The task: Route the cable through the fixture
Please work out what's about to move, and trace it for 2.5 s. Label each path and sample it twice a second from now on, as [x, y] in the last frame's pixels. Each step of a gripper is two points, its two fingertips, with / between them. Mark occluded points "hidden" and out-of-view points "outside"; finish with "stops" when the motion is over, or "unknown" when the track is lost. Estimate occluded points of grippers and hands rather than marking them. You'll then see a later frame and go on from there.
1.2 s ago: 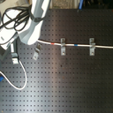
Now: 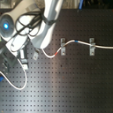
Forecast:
white cable with red and blue marks: [43, 50] [44, 50] [46, 50] [45, 50] [45, 50] [44, 50]
robot's right gripper: [30, 41]/[30, 40] [38, 44]/[38, 43] [45, 47]/[46, 46] [45, 50]/[46, 49] [37, 50]/[38, 49] [33, 50]/[33, 49]

